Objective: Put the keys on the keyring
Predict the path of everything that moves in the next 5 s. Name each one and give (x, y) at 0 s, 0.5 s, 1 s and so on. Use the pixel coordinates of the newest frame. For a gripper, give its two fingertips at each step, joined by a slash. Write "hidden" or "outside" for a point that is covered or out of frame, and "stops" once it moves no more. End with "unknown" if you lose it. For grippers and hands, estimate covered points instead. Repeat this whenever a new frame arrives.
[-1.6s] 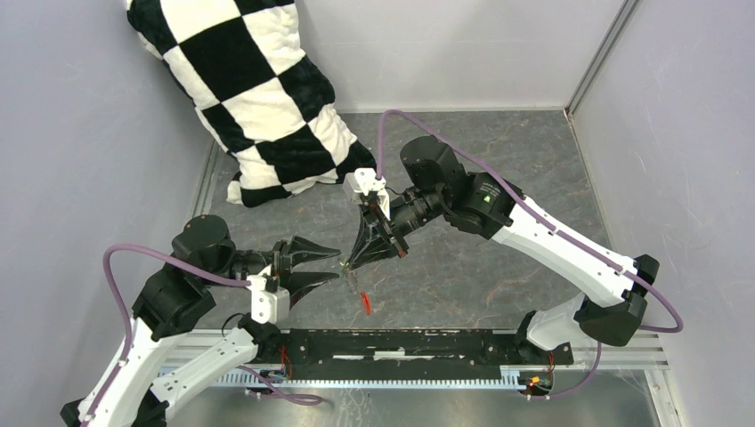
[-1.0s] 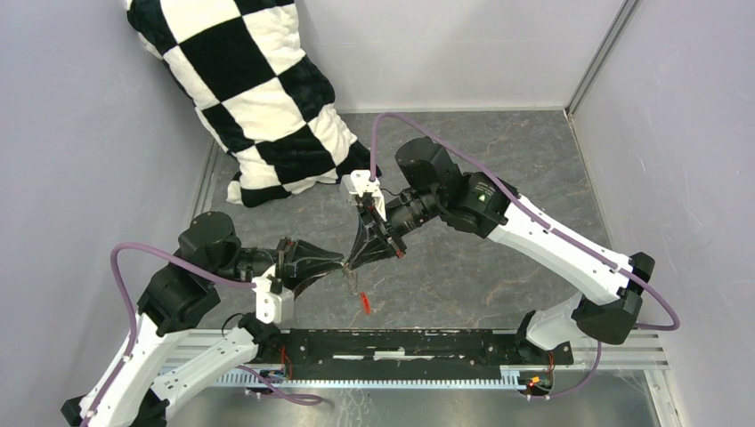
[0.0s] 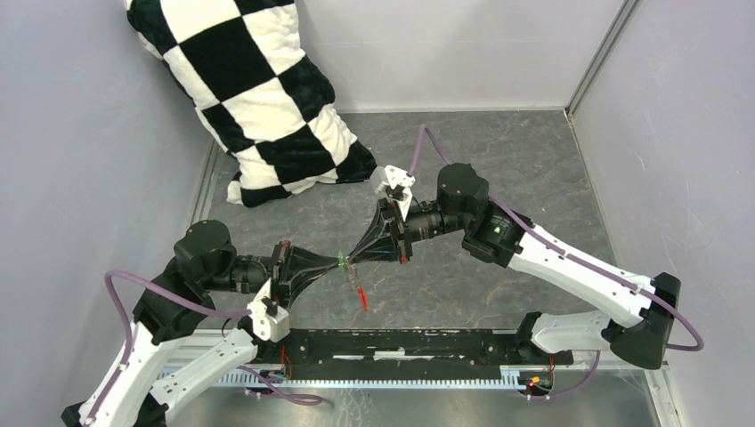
metal keyring holder with red handle: (357, 285) (353, 280) (350, 276) (352, 274) (344, 271) (347, 268) (341, 265) (344, 267) (347, 272) stops
key with green tag: (342, 262) (341, 257) (340, 255) stops
robot's left gripper: (340, 263)/(340, 263) (341, 258)/(340, 267) (336, 241)/(338, 252) (343, 238)/(344, 247) (342, 242)/(342, 242) (344, 242)/(344, 242) (343, 240)/(343, 240) (341, 235)/(343, 251) (338, 237)/(340, 257) stops
robot's right gripper: (349, 255)/(349, 255) (346, 244)/(346, 244) (348, 243)/(348, 243) (343, 243)/(343, 243) (342, 243)/(342, 243) (338, 233)/(338, 223) (343, 245)/(343, 240) (345, 240)/(345, 240) (354, 242)/(354, 242) stops

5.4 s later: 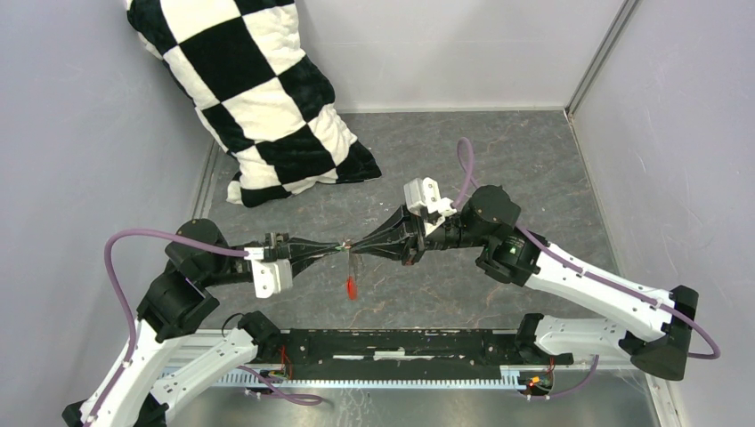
metal keyring holder with red handle: (352, 274) (366, 264) (360, 267) (354, 269) (346, 276) (359, 275) (352, 283) (347, 279) (348, 275) (349, 272) (348, 269)
robot's left gripper: (341, 246)/(341, 246) (338, 245)/(338, 245) (341, 257)/(341, 257) (338, 237)/(340, 255) (344, 240)/(345, 249) (345, 244)/(346, 263) (340, 234)/(343, 252) (345, 250)/(345, 251) (345, 250)/(345, 250) (345, 242)/(345, 242) (346, 242)/(346, 242)
robot's right gripper: (350, 245)/(350, 245) (357, 242)/(357, 242) (355, 244)/(355, 244) (358, 240)/(358, 240) (353, 251)/(353, 251) (351, 247)/(351, 247) (348, 251)/(348, 251) (346, 252)/(346, 252) (336, 236)/(336, 223) (347, 250)/(347, 240) (345, 246)/(345, 243)

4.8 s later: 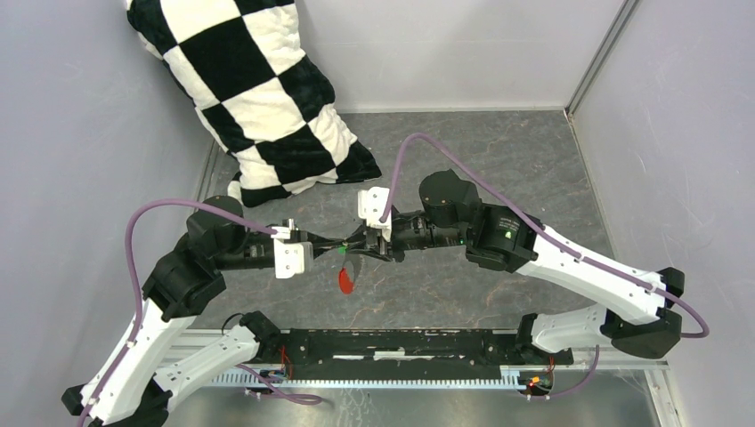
metal keyring holder with red handle: (349, 270) (347, 268) (355, 274) (357, 268) (358, 261) (363, 257) (383, 266) (368, 283) (373, 288) (378, 293) (380, 296)
key with green tag: (342, 248) (341, 249) (347, 253) (346, 249) (346, 244) (349, 243) (374, 258) (372, 268) (389, 274) (406, 281) (414, 284)
robot's left gripper: (346, 242)/(346, 242) (344, 239)/(345, 253) (343, 241)/(344, 255) (347, 251)/(347, 256) (352, 256)/(352, 256) (343, 217)/(350, 261) (306, 166)/(339, 191) (263, 169)/(298, 179) (268, 181)/(300, 189) (271, 211)/(300, 216) (273, 212)/(302, 216)
robot's right gripper: (346, 249)/(347, 241) (345, 242)/(345, 242) (352, 247)/(352, 247) (350, 247)/(350, 247) (350, 243)/(350, 243) (361, 231)/(361, 231) (379, 251)/(379, 251) (380, 248)/(380, 247) (410, 259)/(429, 233) (494, 222)/(528, 220) (510, 222)/(544, 222)

